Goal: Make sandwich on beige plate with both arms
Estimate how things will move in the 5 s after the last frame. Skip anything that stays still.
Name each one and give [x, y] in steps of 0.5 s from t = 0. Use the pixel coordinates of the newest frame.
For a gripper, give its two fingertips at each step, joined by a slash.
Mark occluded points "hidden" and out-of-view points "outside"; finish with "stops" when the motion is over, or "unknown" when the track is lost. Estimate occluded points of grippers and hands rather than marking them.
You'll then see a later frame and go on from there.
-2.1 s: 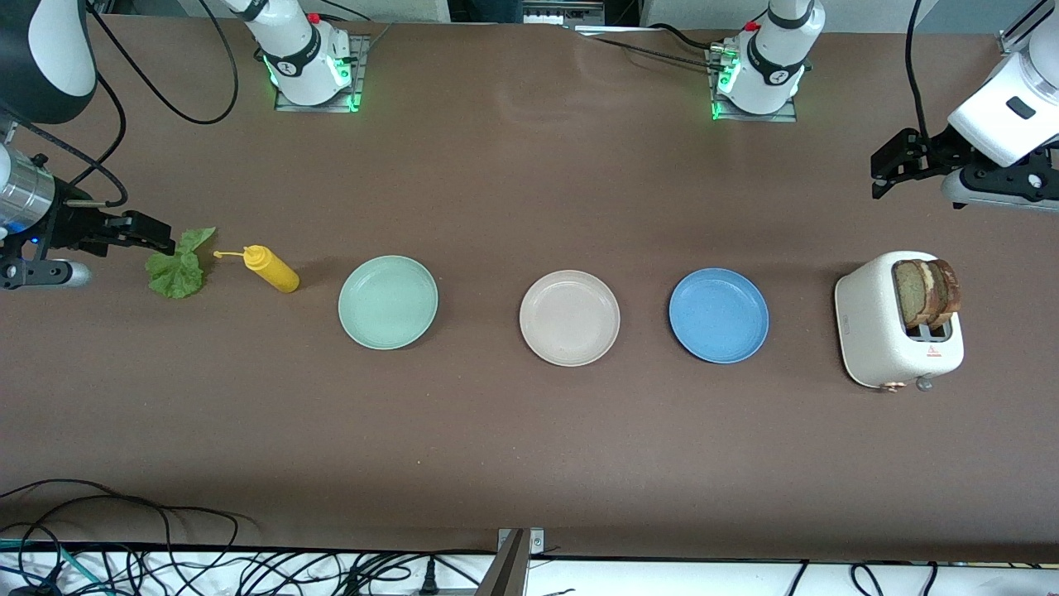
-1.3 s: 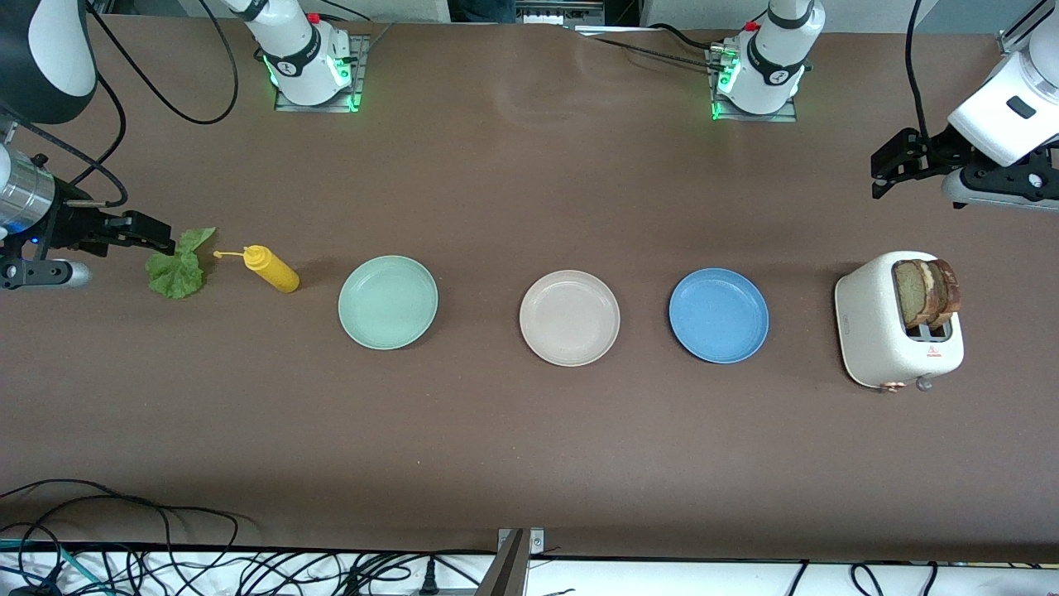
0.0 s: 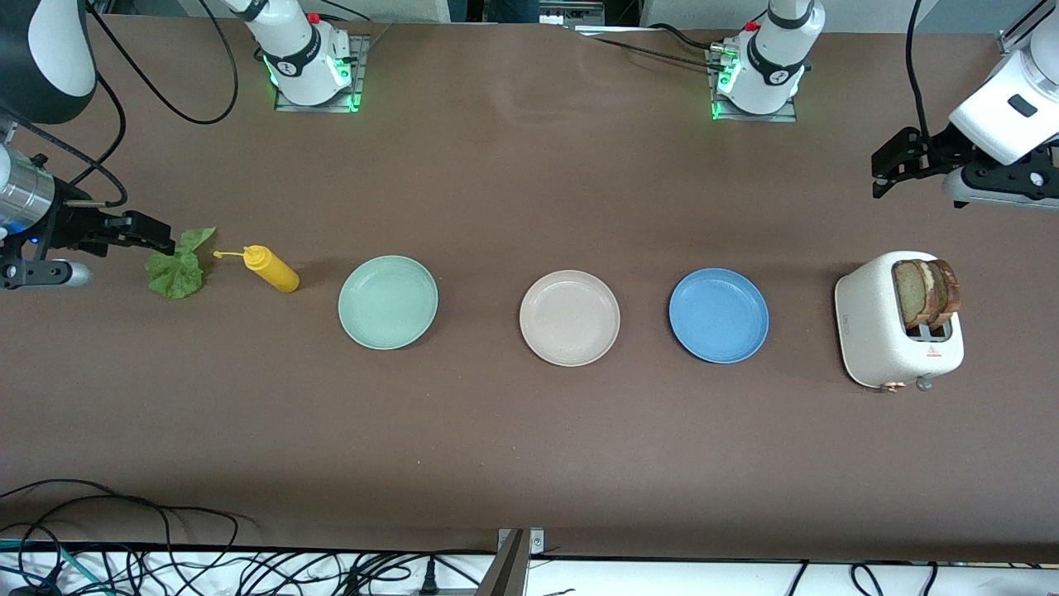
light bread slice: [912, 296] [912, 296] [912, 296] [912, 296] [912, 296] [912, 296] [912, 296] [912, 296] [912, 296] [916, 295] [943, 279]
robot's left gripper: [878, 191]/[952, 201] [878, 191]/[953, 200] [878, 191]/[953, 200] [892, 195]/[966, 204] [953, 241]/[1020, 251] [926, 289]/[985, 299] [899, 292]/[953, 300] [891, 291]/[940, 295] [887, 286]/[921, 287] [919, 285]/[926, 285] [961, 261]/[967, 261]

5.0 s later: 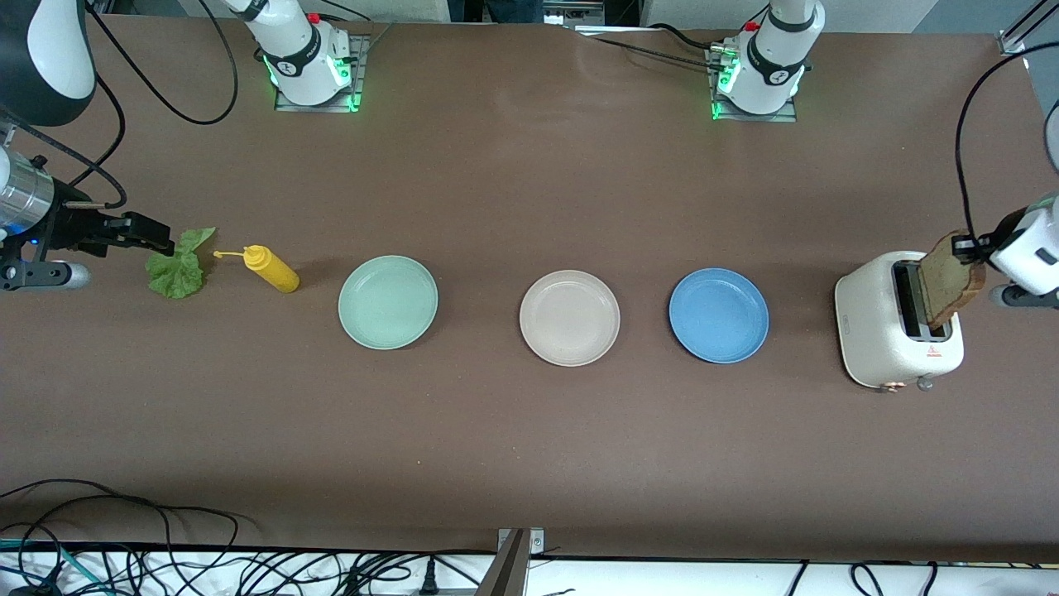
light bread slice: [945, 278] [881, 285] [769, 284] [668, 274] [606, 268] [576, 277] [570, 300] [569, 314] stops
robot's left gripper: [964, 258]/[970, 258] [926, 257]/[933, 258] [774, 251]/[780, 252] [674, 244]/[680, 245] [607, 250]/[611, 250] [591, 267]/[595, 268] [585, 299]/[588, 301] [583, 301]/[601, 311] [644, 297]/[676, 319] [717, 288]/[755, 312] [782, 291]/[831, 315]

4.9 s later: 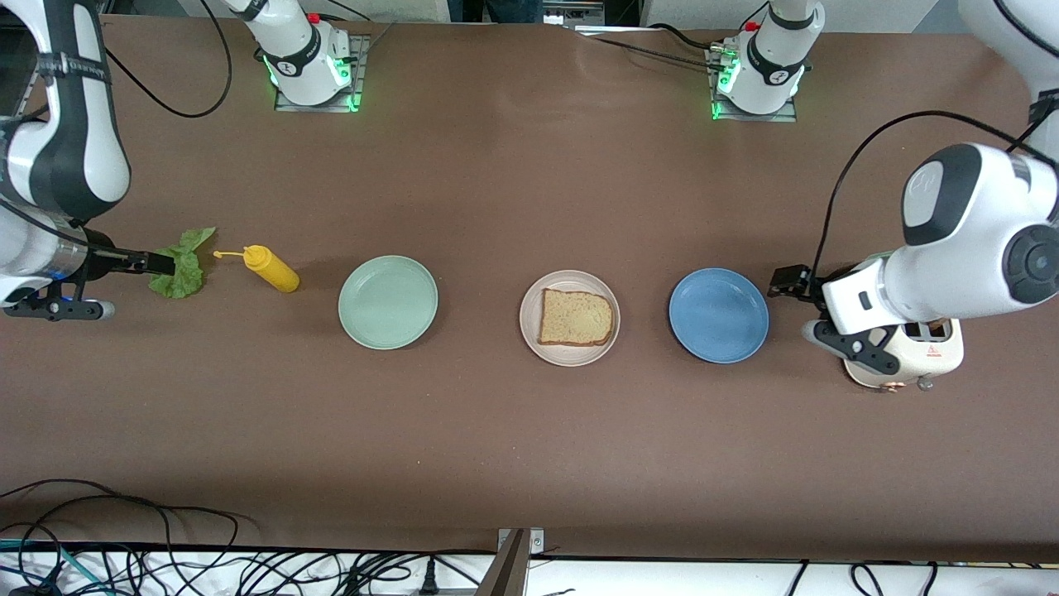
green lettuce leaf: [177, 267] [177, 267] [177, 267] [179, 267] [181, 263] [176, 262] [170, 255] [292, 263] [445, 275] [524, 291] [557, 300]
robot's left gripper: [774, 291]/[821, 315] [841, 291]/[903, 313] [879, 291]/[945, 309] [878, 291]/[944, 309] [878, 291]/[944, 309] [877, 291]/[943, 309] [876, 291]/[942, 309] [876, 291]/[941, 309] [877, 291]/[942, 309] [892, 294]/[957, 310] [906, 297]/[969, 310]
robot's right gripper: [116, 267]/[169, 270] [135, 267]/[182, 268] [158, 256]/[202, 257] [167, 255]/[207, 256] [185, 256]/[195, 257] [167, 253]/[170, 253] [152, 247]/[155, 247] [303, 243]/[307, 244] [454, 263]/[457, 265] [534, 279]/[536, 281] [560, 297]/[562, 299]

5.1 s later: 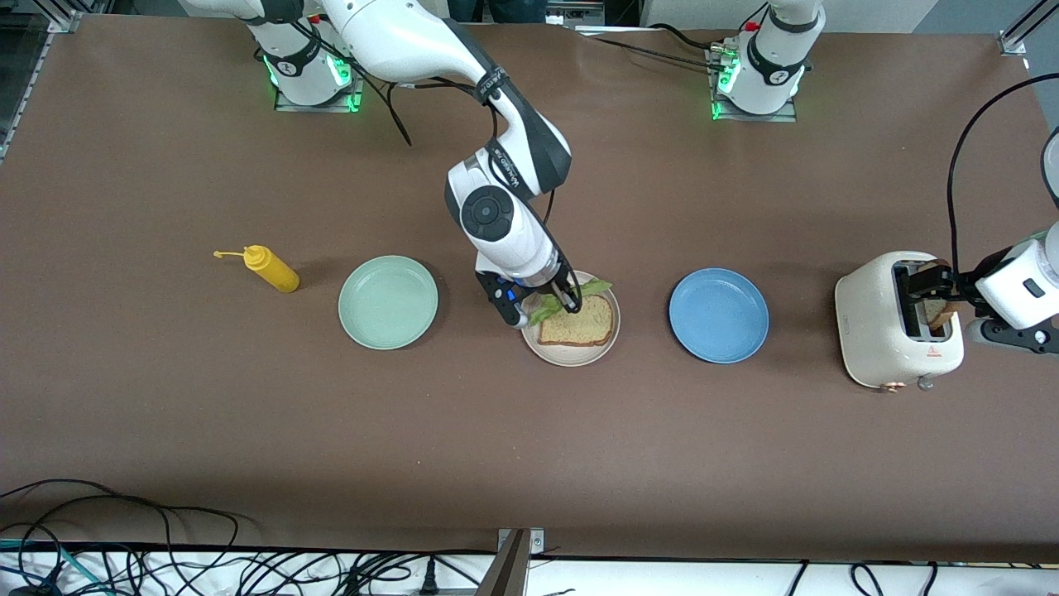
green lettuce leaf: [561, 301] [564, 310] [564, 309] [558, 301] [558, 303] [559, 307] [564, 320] [569, 335] [568, 344] stops
robot's right gripper: [567, 294]/[569, 296] [567, 303]/[568, 305] [565, 305]/[567, 307] [557, 289]/[559, 291] [559, 292]/[561, 294] [558, 296]/[566, 305] [552, 289]/[572, 313] [541, 300]/[569, 332] [539, 307]/[568, 338] [475, 295]/[515, 322] [305, 279]/[360, 289]

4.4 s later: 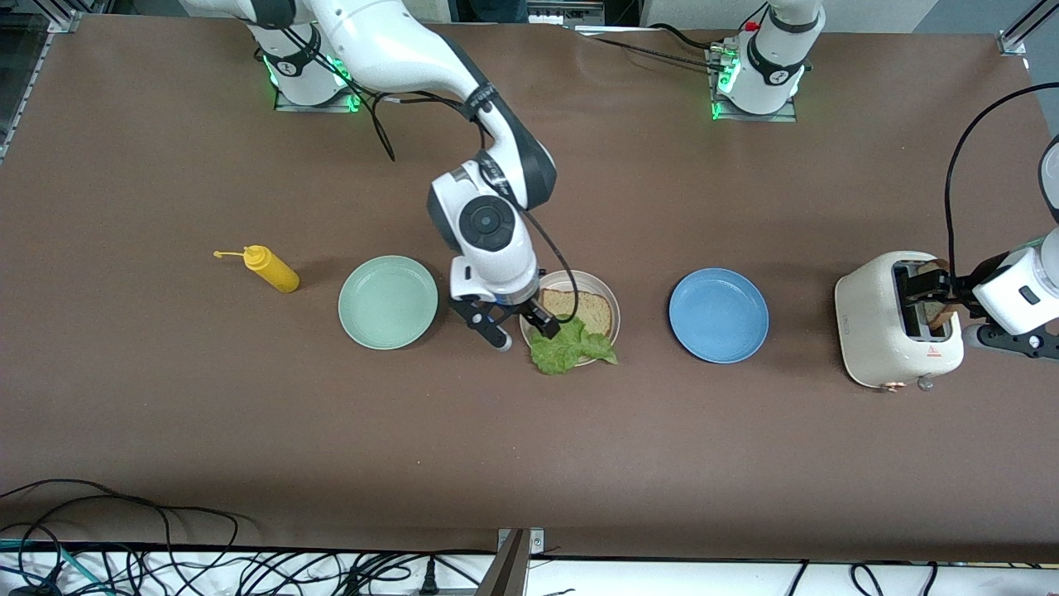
yellow mustard bottle: [270, 268] [270, 268] [270, 268] [270, 268] [270, 268] [270, 268] [270, 268] [270, 268] [270, 268] [273, 280] [278, 308]
robot's right gripper: [507, 301]/[542, 330] [350, 280]/[401, 296] [204, 281]/[261, 272] [139, 284]/[176, 253] [161, 297]/[178, 253] [202, 300]/[211, 255] [219, 297]/[226, 254] [255, 303]/[259, 260] [274, 302]/[278, 260] [288, 295]/[290, 273] [293, 319]/[294, 300]

